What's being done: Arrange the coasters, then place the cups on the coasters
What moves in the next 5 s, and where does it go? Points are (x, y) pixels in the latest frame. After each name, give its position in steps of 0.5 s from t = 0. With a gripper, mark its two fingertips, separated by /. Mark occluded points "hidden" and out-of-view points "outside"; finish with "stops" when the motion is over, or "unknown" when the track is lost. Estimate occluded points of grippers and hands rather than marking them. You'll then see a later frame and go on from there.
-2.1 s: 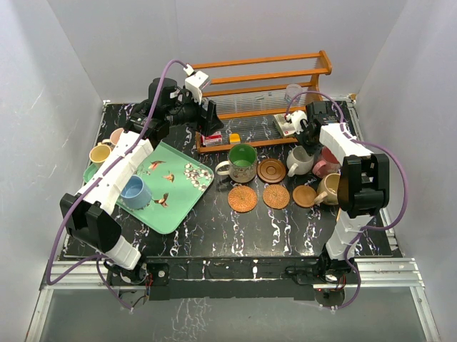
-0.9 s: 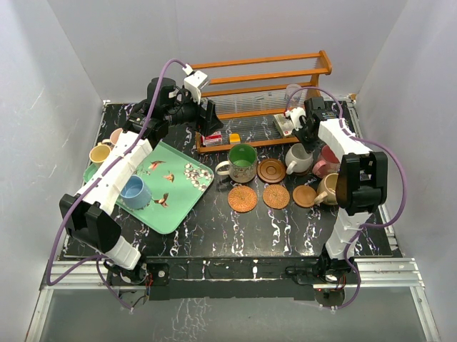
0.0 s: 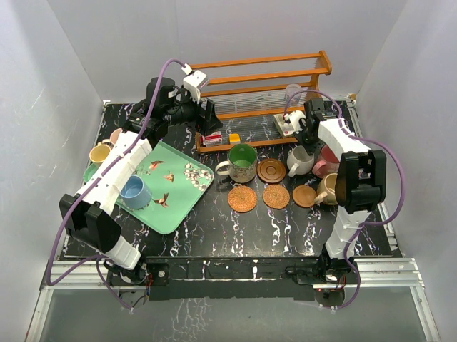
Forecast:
robot's left gripper: (207, 113)/(222, 124) (206, 113)/(222, 124) (206, 113)/(221, 123) (206, 114)/(221, 124) (205, 114)/(221, 124) (178, 116)/(197, 128) (132, 139)/(151, 148) (115, 154)/(132, 159) (99, 143)/(114, 146) (104, 134)/(117, 136) (118, 133)/(127, 135)
robot's right gripper: (310, 154)/(312, 152) (310, 154)/(312, 152) (310, 154)/(312, 152) (310, 154)/(312, 152) (309, 153)/(314, 149) (303, 133)/(312, 127) (291, 133)/(300, 127) (285, 151)/(293, 145) (284, 150)/(291, 144) (284, 151)/(291, 145) (285, 154)/(293, 148)

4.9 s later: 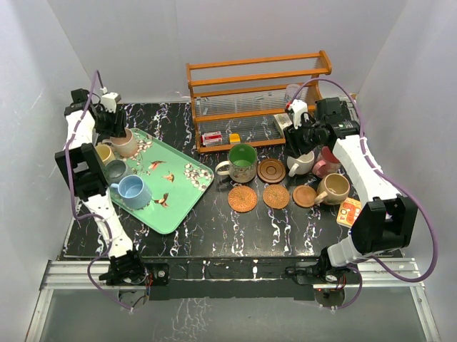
pale pink mug: (123, 142) (128, 145) (158, 153) (160, 154) (161, 155) (168, 150) (184, 135) (215, 125) (250, 125) (261, 127) (266, 129)
robot's left gripper: (116, 133)/(126, 136) (126, 133)/(129, 135) (150, 148)/(153, 149) (147, 143)/(156, 145) (153, 144)/(159, 146) (156, 145)/(157, 145) (157, 133)/(158, 133) (203, 110)/(204, 111) (248, 115)/(249, 116) (254, 115)/(255, 116) (259, 117)/(260, 118)
robot's right gripper: (285, 153)/(293, 147) (285, 156)/(294, 150) (286, 158)/(294, 152) (286, 158)/(294, 152) (287, 160)/(295, 154) (286, 152)/(296, 145) (281, 134)/(298, 124) (271, 115)/(287, 106) (271, 114)/(286, 106) (271, 123)/(284, 119) (275, 123)/(281, 121)

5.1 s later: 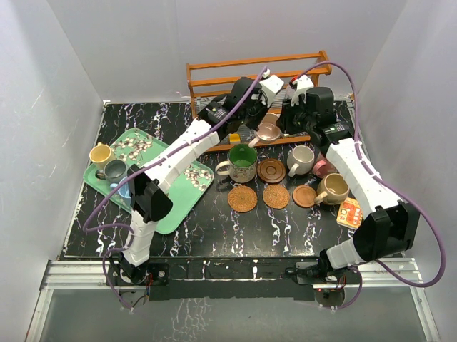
pale pink mug: (267, 129) (269, 128) (276, 134) (282, 140) (279, 152) (275, 160) (273, 164) stops
robot's left gripper: (261, 117)/(262, 118) (266, 116)/(267, 117) (267, 112)/(272, 116) (247, 111)/(261, 123) (223, 98)/(242, 115) (201, 95)/(223, 110) (198, 96)/(220, 110) stops
robot's right gripper: (278, 122)/(282, 121) (282, 124)/(284, 123) (294, 129)/(297, 129) (296, 134)/(298, 133) (292, 145)/(294, 144) (287, 153)/(289, 152) (284, 157)/(286, 156) stops

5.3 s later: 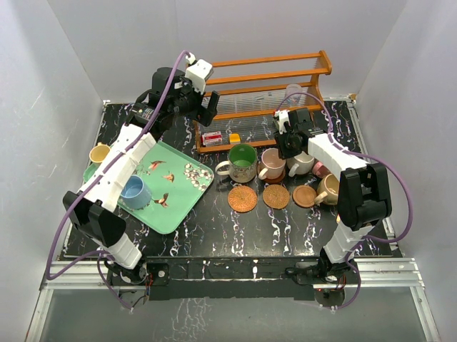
yellow mug: (102, 155) (102, 155) (102, 155) (102, 155) (102, 155) (102, 155) (102, 155) (104, 155) (110, 151) (143, 128) (163, 142)
robot's left gripper: (194, 98)/(217, 112) (164, 109)/(187, 122) (122, 140)/(146, 148) (107, 156)/(128, 161) (85, 150)/(103, 150) (86, 148)/(102, 150) (93, 152)/(101, 153) (95, 152)/(99, 153) (100, 151)/(102, 151) (123, 121)/(125, 121) (158, 138)/(159, 138)
robot's right gripper: (280, 156)/(285, 154) (279, 146)/(290, 141) (276, 143)/(289, 136) (277, 156)/(289, 147) (277, 158)/(289, 149) (276, 159)/(289, 150) (276, 161)/(289, 152) (277, 162)/(290, 153) (277, 165)/(291, 156) (279, 165)/(292, 156) (286, 162)/(300, 154)

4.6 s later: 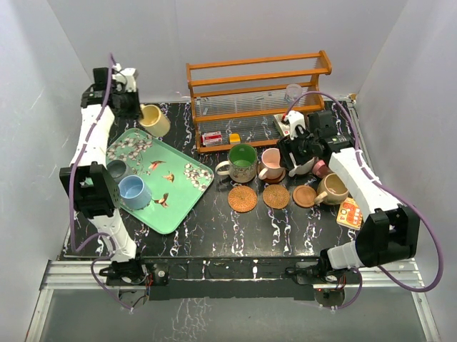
yellow mug: (154, 120) (166, 150) (170, 166) (172, 174) (172, 175) (172, 176) (172, 176) (175, 170) (178, 163) (195, 138) (220, 109)
robot's left gripper: (141, 117)/(142, 117) (156, 146)/(158, 146) (158, 164)/(160, 164) (161, 168)/(163, 168) (160, 165)/(166, 166) (165, 148)/(172, 156) (173, 156)/(175, 165) (179, 168)/(179, 171) (176, 161)/(177, 162) (186, 128)/(187, 129) (209, 92)/(211, 93)
robot's right gripper: (281, 164)/(294, 155) (286, 162)/(300, 153) (284, 162)/(299, 154) (284, 163)/(299, 154) (283, 163)/(299, 154) (283, 163)/(299, 154) (284, 165)/(299, 156) (284, 164)/(300, 156) (282, 161)/(297, 153) (272, 139)/(286, 131) (253, 98)/(268, 88)

